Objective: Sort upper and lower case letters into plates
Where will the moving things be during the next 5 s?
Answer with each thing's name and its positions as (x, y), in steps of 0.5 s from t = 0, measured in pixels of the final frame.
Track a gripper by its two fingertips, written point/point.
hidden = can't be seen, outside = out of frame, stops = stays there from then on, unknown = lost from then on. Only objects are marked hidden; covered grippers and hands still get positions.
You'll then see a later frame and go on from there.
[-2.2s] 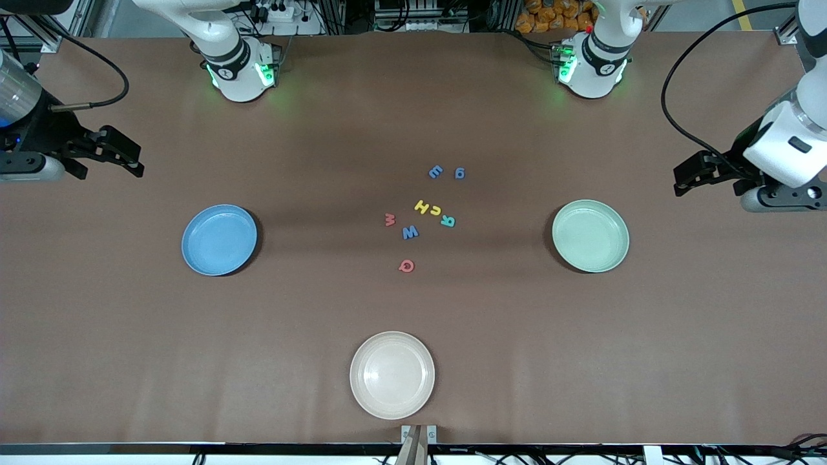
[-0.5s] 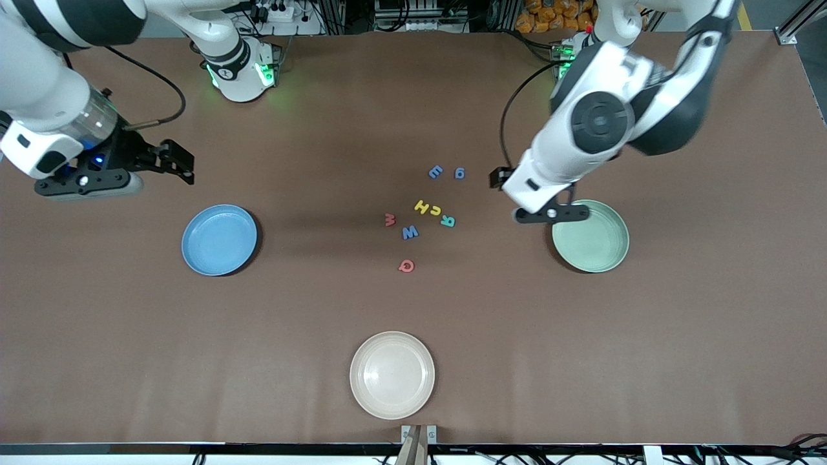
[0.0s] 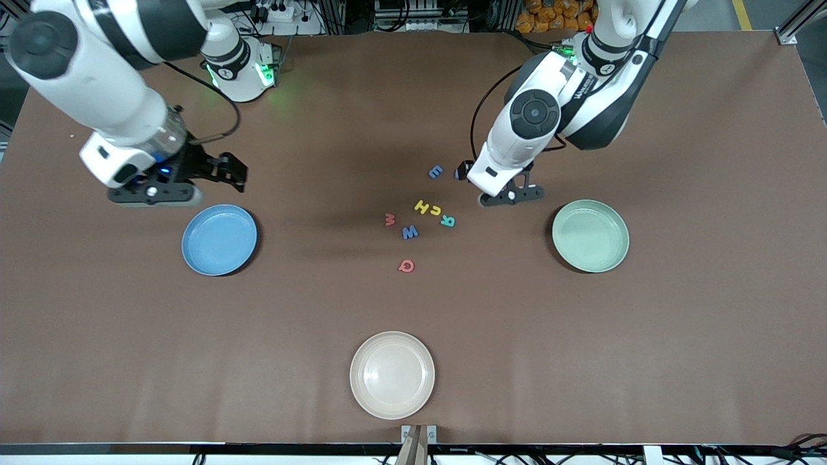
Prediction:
robot's left gripper: (470, 179)/(507, 173) (453, 163)/(485, 156) (449, 166)/(480, 162) (449, 172)/(480, 173) (447, 175)/(478, 179) (447, 177)/(478, 179) (447, 179)/(477, 176) stops
robot's right gripper: (195, 190)/(241, 188) (238, 205)/(282, 203) (312, 208)/(350, 209) (352, 196)/(386, 196) (368, 206)/(394, 206) (375, 216)/(398, 215) (380, 218)/(402, 216) (382, 219)/(400, 217) (385, 220)/(397, 218) (373, 223)/(383, 222) (348, 216)/(358, 215)

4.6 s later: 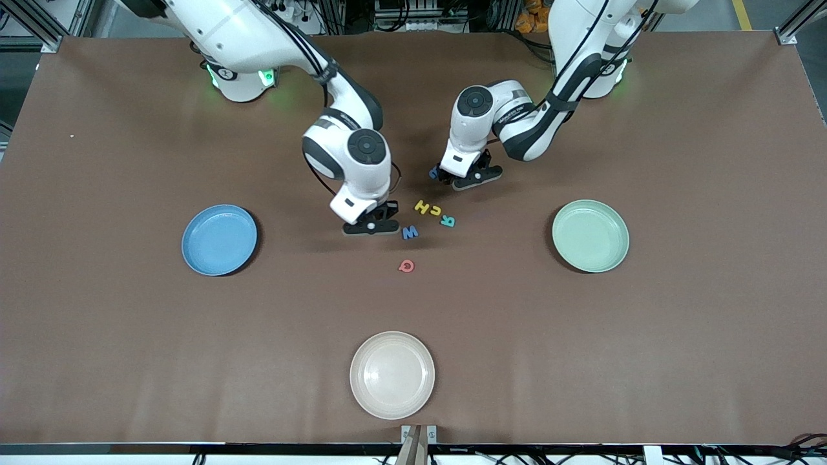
red letter w: hidden hidden hidden (291, 217) hidden hidden hidden hidden (242, 230) stops
robot's left gripper: (449, 181)/(473, 174) (452, 181)/(471, 175) (453, 181)/(470, 175) (452, 182)/(469, 176) (448, 194)/(466, 188) (447, 227)/(465, 219) (443, 235)/(460, 227) (437, 234)/(454, 226) (438, 234)/(454, 225) (433, 231)/(451, 224) (431, 227)/(450, 222)
robot's right gripper: (365, 223)/(375, 223) (345, 216)/(356, 215) (326, 216)/(337, 215) (292, 210)/(303, 209) (255, 210)/(266, 209) (233, 212)/(244, 212) (219, 221)/(230, 221) (220, 221)/(230, 221) (212, 225)/(238, 225) stops

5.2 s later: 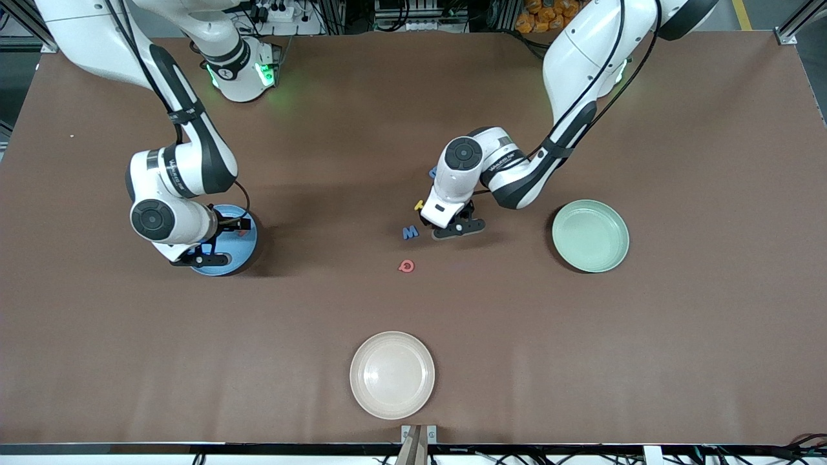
robot's left gripper: (434, 226)/(451, 223) (435, 226)/(449, 224) (452, 230)/(466, 227) (496, 232)/(510, 231) (556, 234)/(572, 235) (593, 237)/(608, 239) (560, 233)/(595, 235) (514, 233)/(549, 231) (491, 232)/(525, 228) (490, 234)/(524, 230) (483, 233)/(517, 229)
robot's right gripper: (207, 225)/(242, 225) (207, 225)/(242, 225) (208, 219)/(244, 218) (252, 215)/(289, 215) (318, 210)/(354, 211) (365, 199)/(399, 203) (386, 212)/(421, 216) (400, 214)/(434, 216) (410, 189)/(439, 194) (417, 175)/(440, 182) (420, 168)/(441, 175)

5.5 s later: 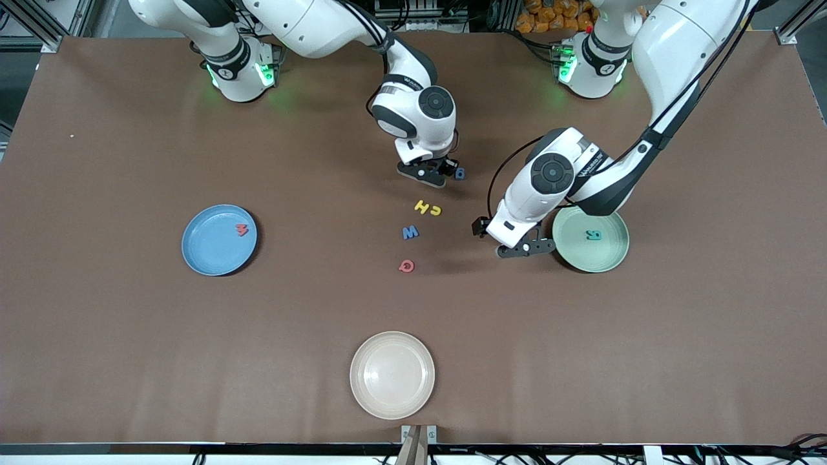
robot's left gripper: (482, 235)/(516, 230) (484, 233)/(518, 228) (484, 233)/(518, 228) (484, 234)/(518, 229) (469, 230)/(503, 224) (430, 223)/(463, 215) (409, 229)/(442, 222) (404, 239)/(435, 229) (394, 238)/(423, 225) stops
robot's right gripper: (423, 169)/(440, 175) (427, 169)/(437, 173) (419, 174)/(427, 177) (356, 190)/(367, 192) (264, 207)/(275, 209) (220, 217)/(230, 218) (208, 221)/(219, 221) (194, 222)/(222, 221) (167, 202)/(206, 199) (122, 176)/(166, 174) (91, 168)/(140, 166)

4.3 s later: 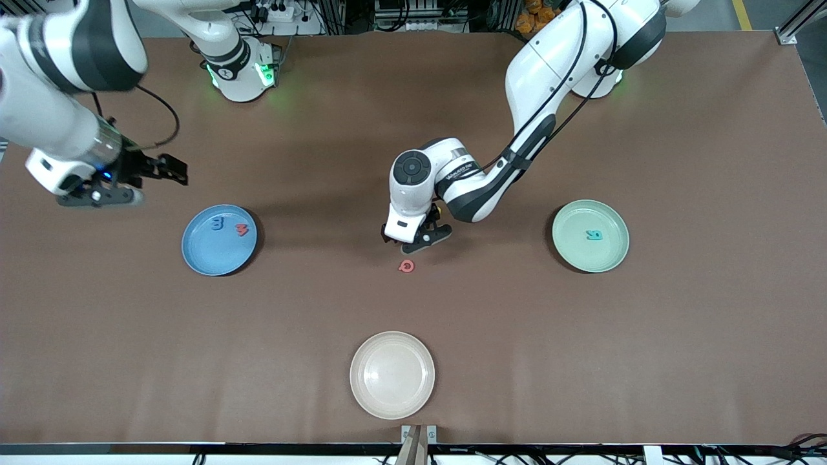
robot's left gripper: (396, 240)/(425, 226) (397, 239)/(425, 225) (400, 239)/(422, 229) (402, 240)/(421, 231) (402, 240)/(416, 233) (402, 239)/(415, 233) (408, 243)/(421, 236) (425, 242)/(438, 236) (447, 239)/(461, 234) (474, 231)/(489, 227) (512, 228)/(528, 226)
robot's right gripper: (141, 183)/(184, 181) (94, 169)/(142, 168) (73, 164)/(125, 162) (63, 152)/(117, 150) (71, 142)/(123, 145) (74, 142)/(126, 146) (78, 144)/(129, 147) (81, 146)/(133, 148) (86, 149)/(137, 150) (128, 162)/(177, 159) (210, 191)/(256, 185)

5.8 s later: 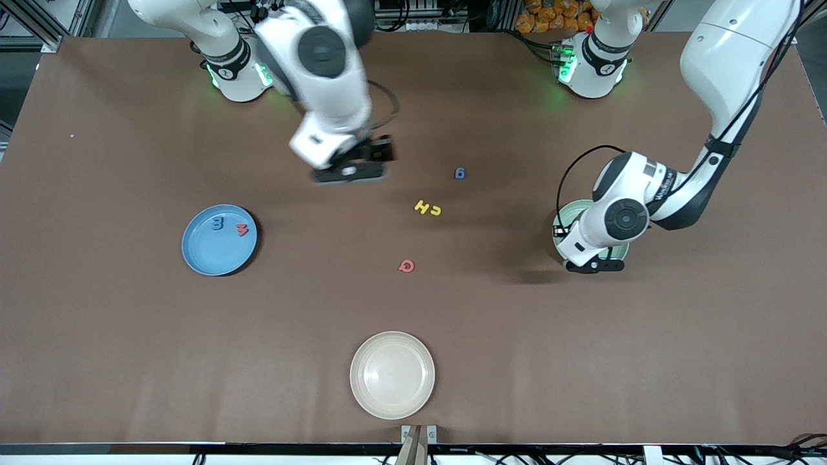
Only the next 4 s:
robot's right gripper: (341, 170)/(383, 166) (412, 163)/(448, 161) (441, 171)/(474, 173) (449, 176)/(477, 178) (451, 178)/(478, 180) (449, 178)/(474, 180) (455, 176)/(467, 177) (452, 175)/(461, 176) (427, 187)/(437, 190)

